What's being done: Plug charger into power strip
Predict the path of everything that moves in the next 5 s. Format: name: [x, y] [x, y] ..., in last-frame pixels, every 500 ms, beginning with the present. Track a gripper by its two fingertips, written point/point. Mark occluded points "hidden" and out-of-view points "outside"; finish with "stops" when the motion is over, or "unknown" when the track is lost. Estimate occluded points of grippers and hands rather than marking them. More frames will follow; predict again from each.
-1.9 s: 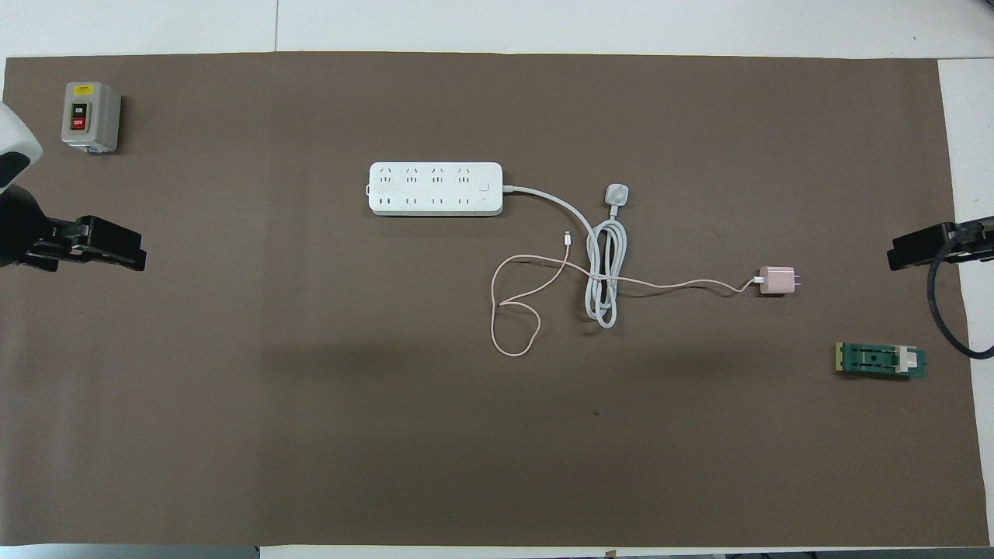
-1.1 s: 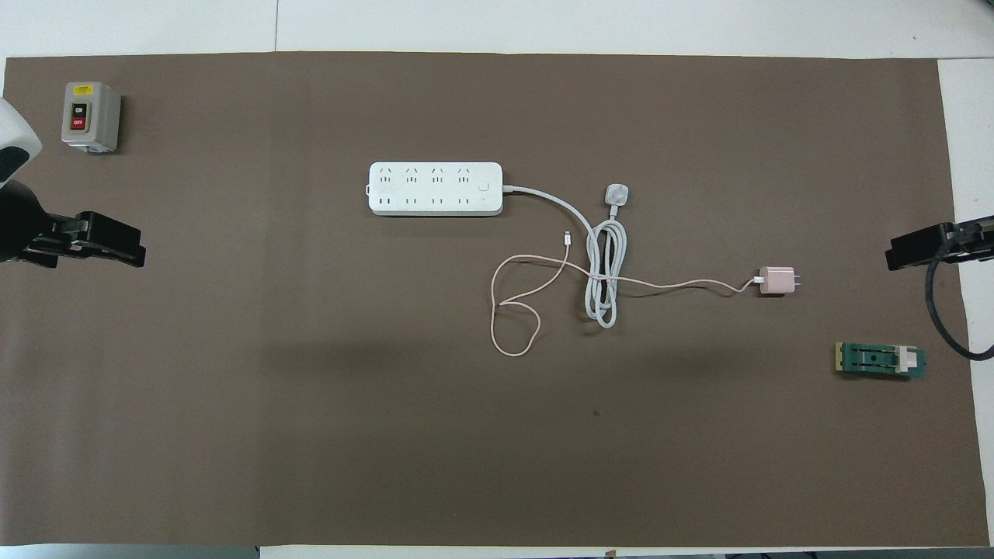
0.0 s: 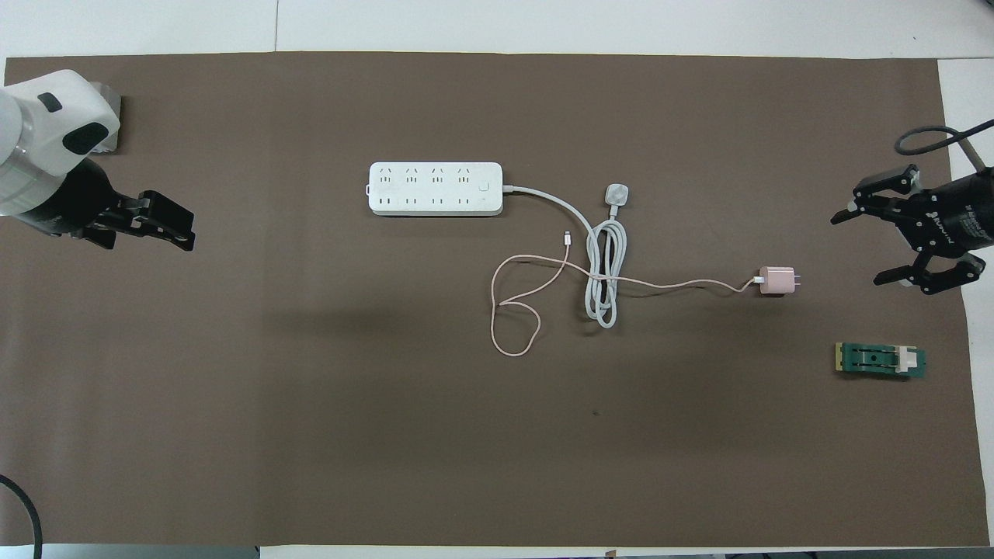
pink charger with cable: [778, 279] [778, 279] [778, 279] [778, 279] [778, 279] [777, 279] [764, 261] [692, 240] [579, 236] [490, 245] [457, 243]
robot's left gripper: [185, 241]/[110, 241] [282, 236]/[226, 243] [336, 199]/[304, 225] [348, 156]/[349, 201] [346, 183]/[362, 199] [366, 207]/[386, 216] [372, 219]/[386, 235] [392, 223]/[399, 240] [398, 226]/[404, 242] [400, 228]/[406, 243] [402, 233]/[408, 245]
robot's right gripper: [876, 275]/[835, 220] [821, 275]/[801, 217] [799, 285]/[785, 231] [789, 305]/[776, 253] [788, 308]/[776, 258] [780, 298]/[773, 272] [779, 273]/[772, 246] [698, 242]/[691, 211] [577, 237]/[573, 205] [499, 263]/[494, 231] [466, 269]/[462, 237]

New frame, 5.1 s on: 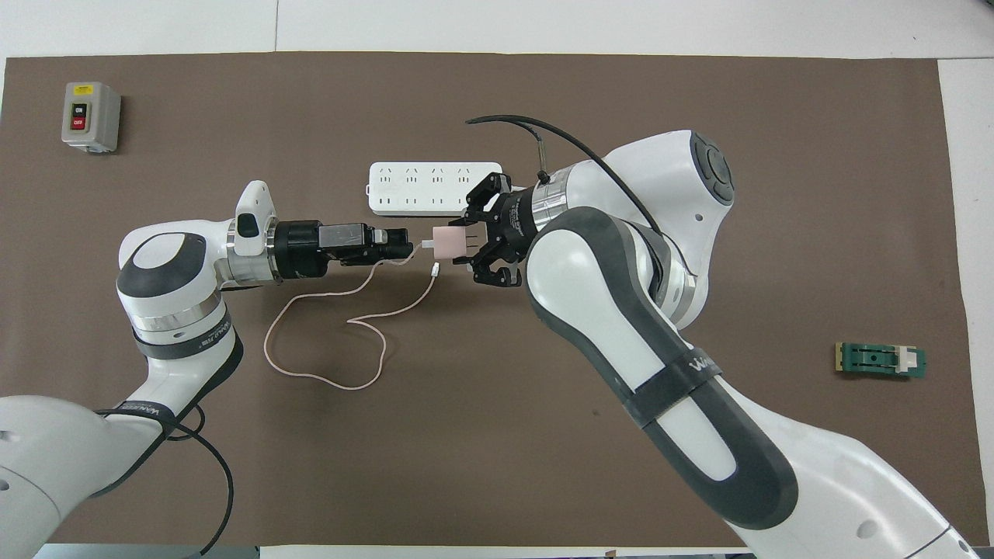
pink charger with cable: [449, 242] [434, 241] [424, 233] stops
robot's left gripper: [404, 235]/[409, 247] [410, 238]/[415, 250] [412, 239]/[417, 250] [413, 238]/[418, 249] [412, 236]/[417, 247] [412, 231]/[417, 242] [412, 226]/[417, 237] stops
robot's right gripper: [458, 259]/[454, 227] [443, 257]/[440, 226] [433, 250]/[430, 218] [428, 254]/[425, 222] [428, 254]/[425, 222] [429, 253]/[426, 222] [429, 253]/[426, 222] [429, 253]/[426, 221] [429, 252]/[426, 220] [435, 254]/[434, 208] [461, 238]/[463, 176]

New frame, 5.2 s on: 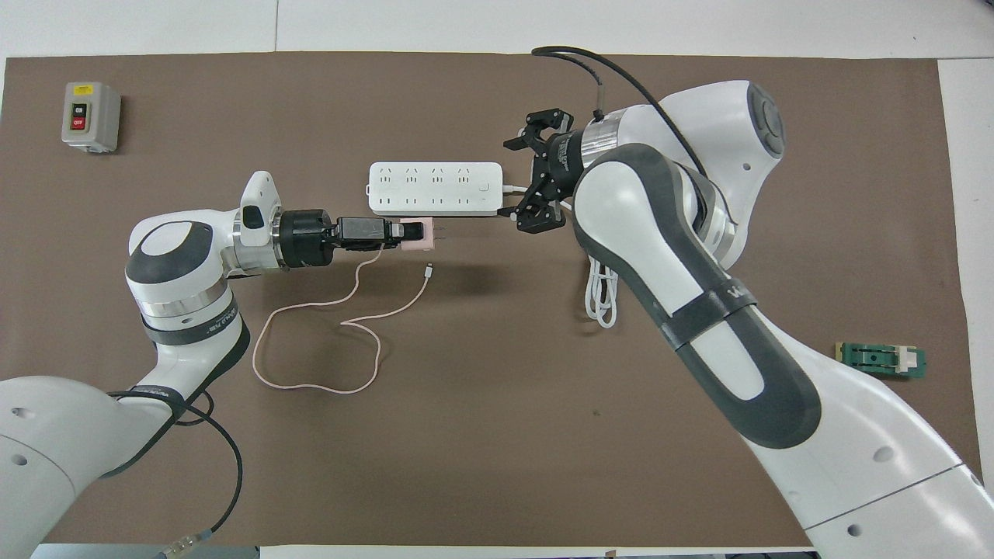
pink charger with cable: [418, 233] [398, 208] [329, 206] [249, 227] [172, 265] [135, 269] [111, 254] [120, 228] [204, 183] [288, 176] [344, 178]
robot's left gripper: [419, 228]/[421, 231] [401, 204]/[402, 207] [355, 192]/[352, 199] [249, 221]/[238, 228] [185, 263]/[165, 269] [147, 259]/[123, 264] [136, 246]/[111, 255] [113, 222]/[88, 238] [206, 175]/[193, 196] [288, 167]/[284, 187] [341, 173]/[342, 192]
robot's right gripper: [499, 212]/[505, 150] [604, 191]/[608, 128] [704, 210]/[689, 146] [776, 224]/[737, 170] [882, 215]/[816, 193] [963, 210]/[882, 211] outside/[916, 256] outside/[914, 266] stops

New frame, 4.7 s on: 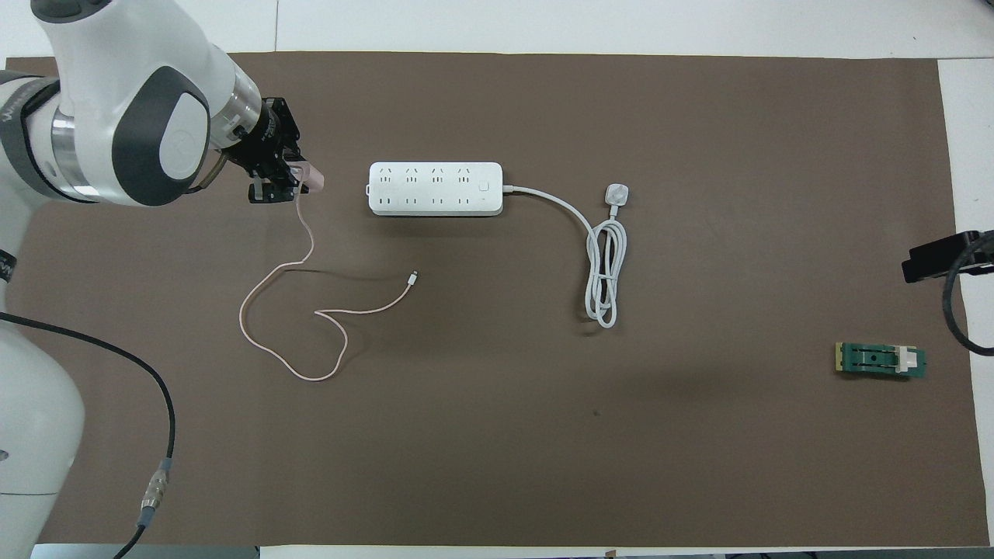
pink charger with cable: [306, 175] [358, 179] [372, 183] [376, 188] [380, 192] stops
robot's left gripper: [302, 168]/[300, 188] [351, 170]/[352, 189] [365, 175]/[367, 194] [367, 177]/[369, 196] [373, 180]/[375, 199] stops

